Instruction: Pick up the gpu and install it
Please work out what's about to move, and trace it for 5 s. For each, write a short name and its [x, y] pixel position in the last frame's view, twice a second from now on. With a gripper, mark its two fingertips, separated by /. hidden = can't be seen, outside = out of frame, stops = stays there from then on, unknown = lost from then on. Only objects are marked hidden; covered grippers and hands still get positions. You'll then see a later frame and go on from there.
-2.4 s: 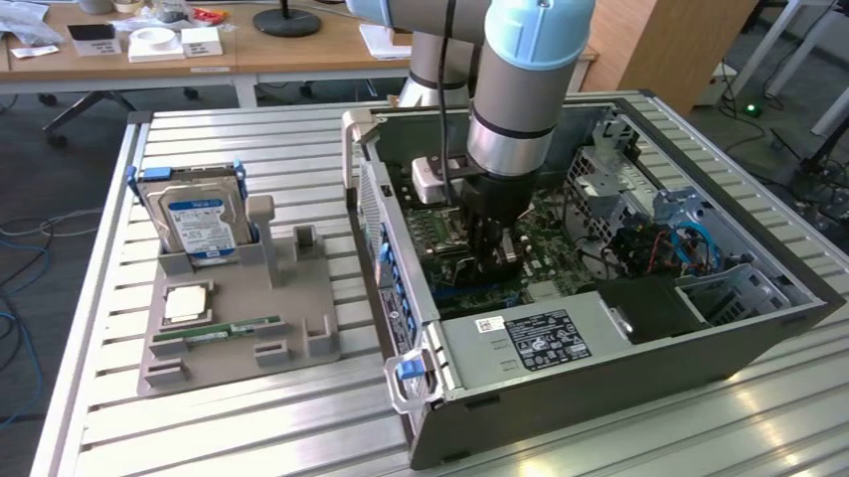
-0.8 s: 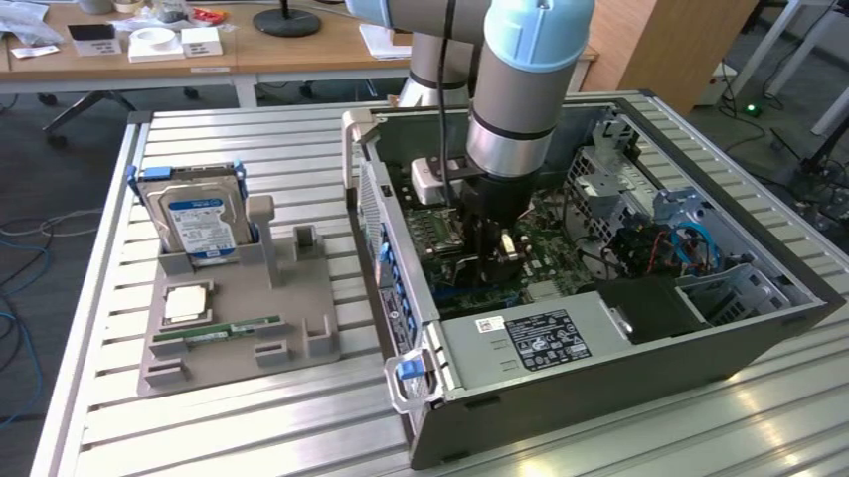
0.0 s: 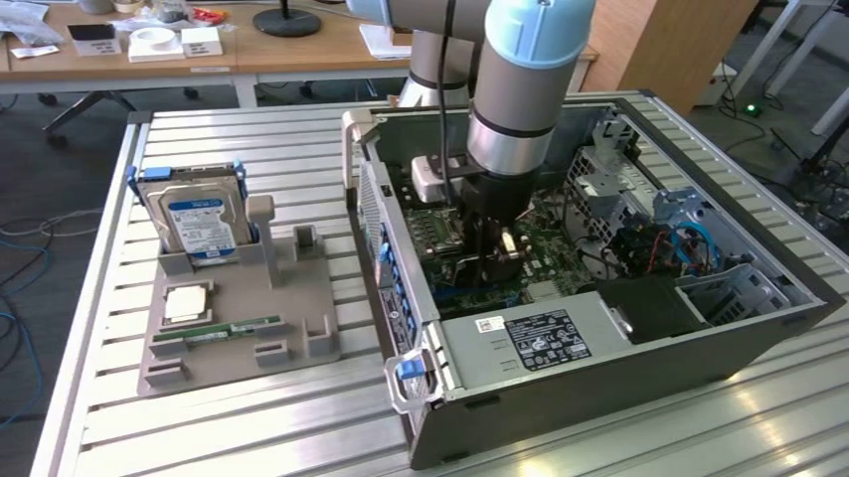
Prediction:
gripper: [467, 252]/[479, 281] [468, 248]/[480, 277] [469, 242]/[482, 272] [471, 238]/[484, 267] [472, 232]/[485, 262] [473, 230]/[486, 260] [474, 226]/[488, 255] [476, 221]/[489, 251] [477, 216]/[491, 246] stops

